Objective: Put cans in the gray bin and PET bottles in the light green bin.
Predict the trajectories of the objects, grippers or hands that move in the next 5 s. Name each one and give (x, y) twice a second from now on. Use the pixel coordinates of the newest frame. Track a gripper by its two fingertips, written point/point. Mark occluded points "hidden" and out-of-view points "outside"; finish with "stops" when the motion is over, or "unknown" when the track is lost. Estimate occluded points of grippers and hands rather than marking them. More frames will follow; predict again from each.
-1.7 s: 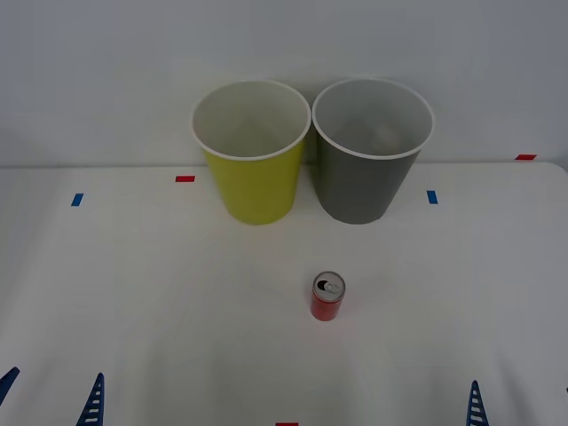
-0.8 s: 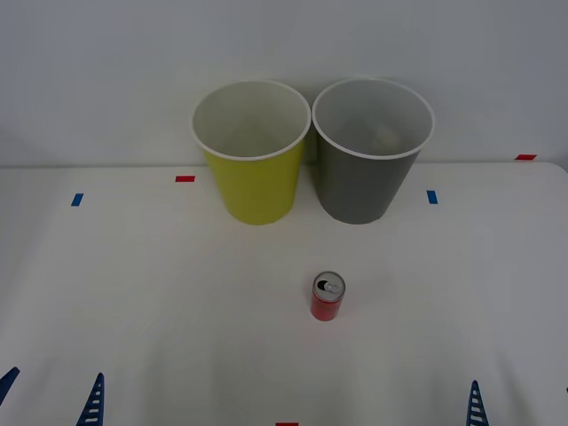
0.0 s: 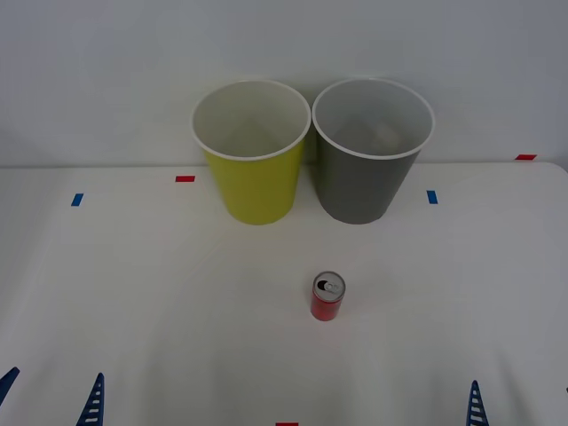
robot's right gripper: (479, 385)/(566, 389) (479, 385)/(566, 389) (479, 385)/(566, 389) (476, 388)/(563, 392) (455, 400)/(536, 398) (401, 402)/(468, 384) (352, 387)/(413, 360) (327, 364)/(386, 339) (313, 331)/(370, 311) (304, 314)/(360, 295) (299, 296)/(354, 277)

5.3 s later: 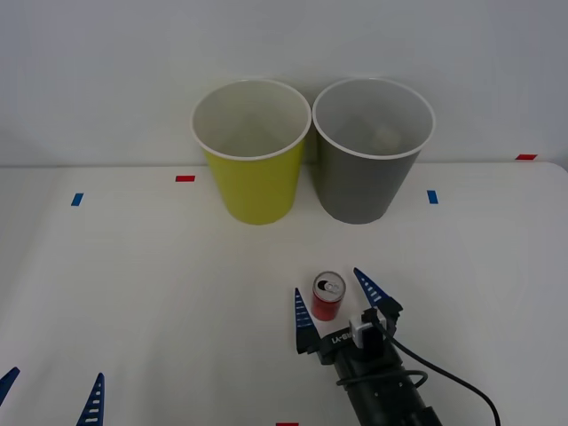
red soda can: (328, 296) (328, 296) (332, 297) (339, 275) (347, 253) (363, 200) (380, 146) (395, 96) (393, 78) (392, 61) (390, 46)
robot's right gripper: (298, 290)/(352, 271) (307, 284)/(342, 271) (323, 280)/(324, 280) (327, 267)/(328, 267) (336, 234)/(337, 233) (355, 197)/(356, 197) (367, 135)/(368, 135) (386, 67)/(387, 67) (398, 36)/(399, 36) (391, 18)/(392, 18) (381, 22)/(382, 22)

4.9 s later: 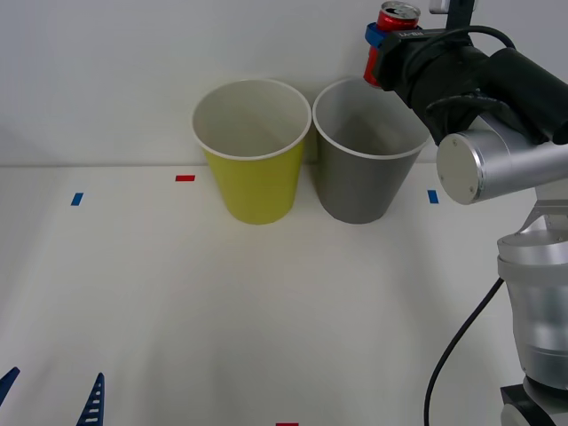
robot's right gripper: (382, 20)/(383, 20) (367, 19)/(390, 18) (352, 13)/(420, 5) (392, 96)/(462, 86) (401, 154)/(470, 146) (408, 187)/(475, 177) (434, 253)/(501, 243) (457, 325)/(528, 318) (465, 355)/(538, 355) (466, 364)/(538, 364) (466, 364)/(538, 364)

